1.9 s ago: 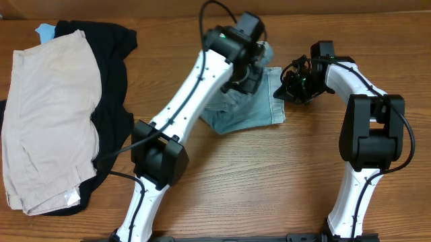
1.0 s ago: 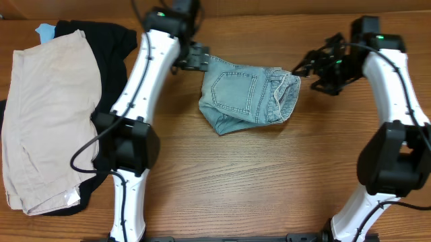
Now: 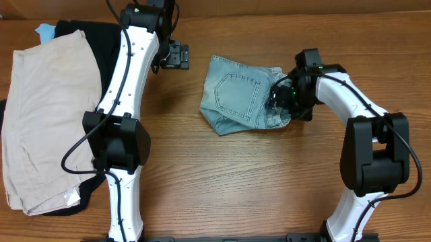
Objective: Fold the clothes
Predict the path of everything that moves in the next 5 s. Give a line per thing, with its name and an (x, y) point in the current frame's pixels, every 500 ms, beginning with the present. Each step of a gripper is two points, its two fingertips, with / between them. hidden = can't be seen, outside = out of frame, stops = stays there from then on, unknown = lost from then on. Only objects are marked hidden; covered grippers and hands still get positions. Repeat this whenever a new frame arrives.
light blue denim shorts: (244, 95) (240, 95) (262, 71) (342, 48) (383, 50) (357, 42) (354, 40) (362, 41) (370, 43) (364, 45) (366, 46)
robot's left gripper: (149, 68)/(181, 66) (151, 68)/(183, 67) (151, 67)/(183, 66) (151, 67)/(184, 66) (152, 66)/(185, 65) (153, 65)/(186, 64) (153, 65)/(186, 63) (154, 64)/(186, 62) (154, 62)/(187, 60) stops
robot's right gripper: (266, 106)/(290, 115) (266, 114)/(274, 117) (275, 87)/(276, 88) (381, 67)/(381, 68) (393, 73)/(393, 75) (355, 64)/(356, 65) (373, 70)/(374, 72) (378, 71)/(378, 72) (374, 69)/(375, 70) (362, 56)/(369, 79) outside

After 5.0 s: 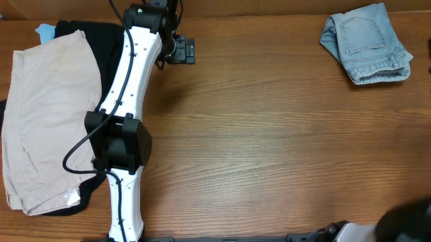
robot's left gripper: (157, 61)/(189, 59) (157, 61)/(189, 59) (157, 61)/(189, 59) (157, 62)/(189, 59) (157, 61)/(189, 59) (157, 61)/(189, 59) (157, 61)/(189, 59) (147, 77)/(181, 75) (109, 84)/(155, 80) (109, 103)/(146, 90) (95, 149)/(123, 132)
robot's right gripper: outside (402, 76)/outside (384, 94)/(429, 101) (342, 106)/(385, 107) (319, 129)/(358, 124) (308, 137)/(342, 135) stops

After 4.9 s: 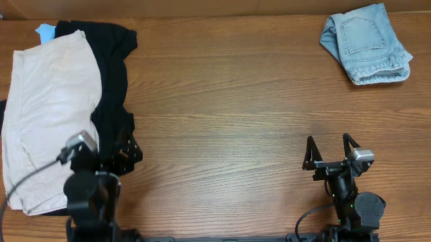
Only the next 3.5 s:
robot's left gripper: (96, 142)/(126, 126) (89, 152)/(116, 136) (91, 149)/(118, 135) (93, 153)/(119, 138) (105, 149)/(132, 138) stops

